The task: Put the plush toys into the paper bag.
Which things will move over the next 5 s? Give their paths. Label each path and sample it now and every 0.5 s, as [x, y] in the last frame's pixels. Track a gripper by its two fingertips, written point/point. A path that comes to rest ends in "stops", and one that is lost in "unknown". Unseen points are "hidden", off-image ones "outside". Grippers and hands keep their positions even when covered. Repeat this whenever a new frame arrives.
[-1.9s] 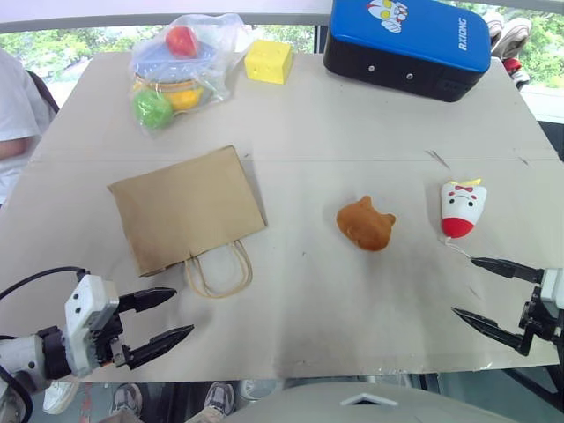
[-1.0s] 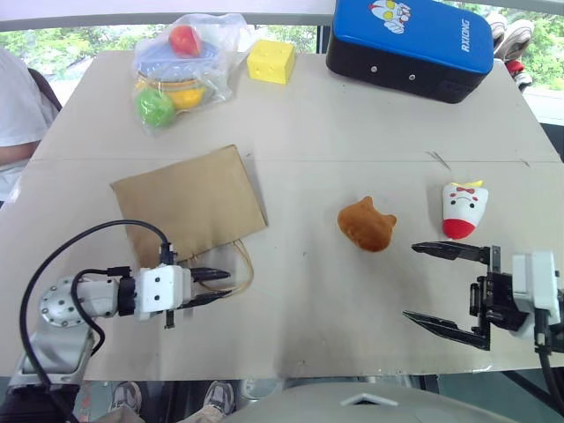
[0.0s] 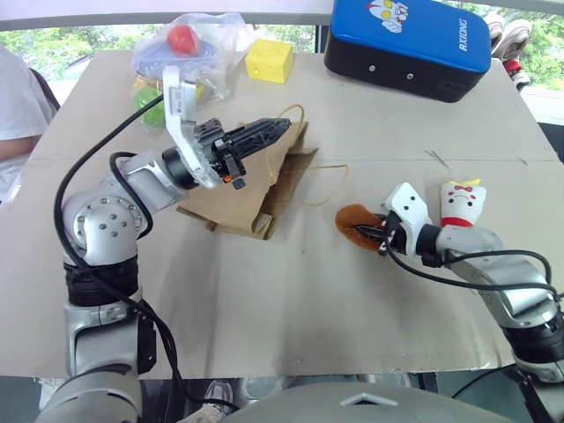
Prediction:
brown paper bag: [251, 183] [258, 185] [261, 189] [264, 172] [245, 176] [241, 208] [251, 203] [244, 184] [240, 176] [224, 178] [252, 204]
brown plush toy: [363, 226] [388, 210] [389, 159] [311, 202] [279, 190] [301, 195] [295, 213] [268, 210] [266, 211] [269, 206] [295, 214]
white and red plush toy: [462, 208] [462, 208] [448, 204] [459, 205] stops
left gripper: [289, 121]/[291, 123] [296, 126]/[298, 128] [304, 129]/[306, 131] [306, 108]/[308, 112] [296, 138]/[298, 142] [303, 126]/[306, 130] [314, 132]/[315, 137] [310, 118]/[312, 122] [277, 44]/[281, 49] [319, 104]/[323, 109] [289, 119]/[292, 123]
right gripper: [361, 218]/[353, 226] [383, 204]/[378, 209] [379, 153]/[375, 156] [316, 189]/[306, 204] [267, 186]/[262, 189] [295, 191]/[289, 194] [285, 205]/[280, 210] [258, 201]/[253, 208] [256, 204]/[251, 211] [255, 195]/[249, 206] [302, 184]/[290, 213]

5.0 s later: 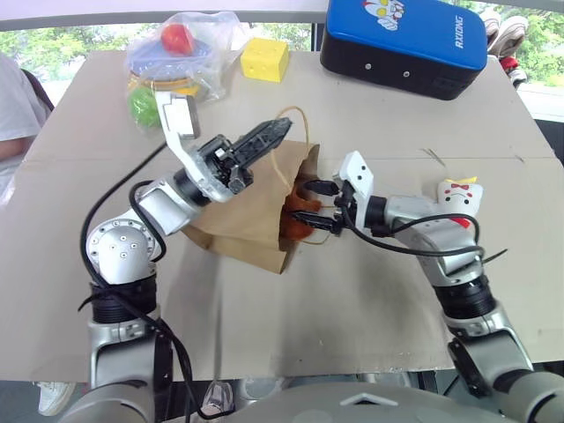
brown paper bag: [252, 204] [250, 198] [291, 189] [310, 194] [302, 194] [275, 193] [273, 191] [272, 189] [271, 189] [272, 181] [314, 159]
brown plush toy: [295, 214] [296, 204] [335, 203] [348, 206] [343, 203] [318, 190] [305, 190] [292, 189] [286, 189] [288, 183] [328, 172]
white and red plush toy: [459, 205] [462, 208] [462, 208] [459, 206] [445, 183] [341, 190] [322, 202] [303, 213] [295, 218] [297, 204] [310, 185]
left gripper: [289, 119]/[292, 123] [301, 123]/[304, 126] [352, 94]/[354, 98] [360, 111]/[363, 115] [358, 114]/[360, 118] [358, 111]/[361, 114] [347, 119]/[349, 122] [335, 126]/[337, 129] [330, 128]/[332, 132] [313, 92]/[315, 95] [280, 52]/[283, 56]
right gripper: [302, 184]/[290, 213] [334, 165]/[315, 194] [445, 175]/[442, 182] [458, 200]/[454, 219] [450, 176]/[453, 191] [357, 175]/[347, 182] [359, 179]/[346, 191] [362, 183]/[344, 200] [356, 207]/[345, 217] [360, 175]/[356, 178] [394, 75]/[390, 80]

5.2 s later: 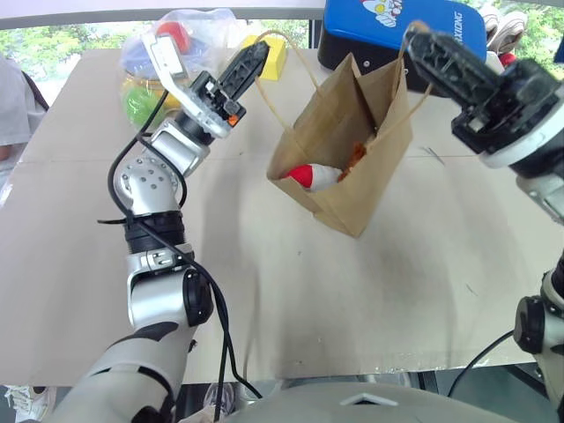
brown paper bag: [342, 148] [339, 149] [359, 159] [360, 157] [363, 154] [365, 151] [359, 156] [341, 170] [323, 185] [316, 189] [316, 189]
brown plush toy: [354, 167] [350, 166] [365, 174] [365, 174] hidden hidden hidden hidden hidden hidden hidden
white and red plush toy: [317, 178] [317, 172] [341, 176] [341, 175] [342, 171] [343, 166] [343, 165] hidden hidden hidden hidden
left gripper: [265, 41]/[269, 46] [293, 48]/[296, 52] [302, 100]/[307, 109] [285, 136]/[295, 156] [299, 143]/[316, 165] [313, 149]/[336, 174] [312, 154]/[334, 177] [293, 162]/[309, 178] [275, 170]/[284, 179] [241, 198]/[255, 215] [214, 219]/[234, 246]
right gripper: [412, 30]/[407, 35] [419, 64]/[414, 68] [437, 138]/[429, 145] [446, 171]/[435, 181] [394, 179]/[386, 187] [343, 187]/[338, 193] [341, 197]/[333, 209] [389, 210]/[371, 237] [438, 222]/[410, 265] [460, 219]/[436, 268] [471, 217]/[451, 265]

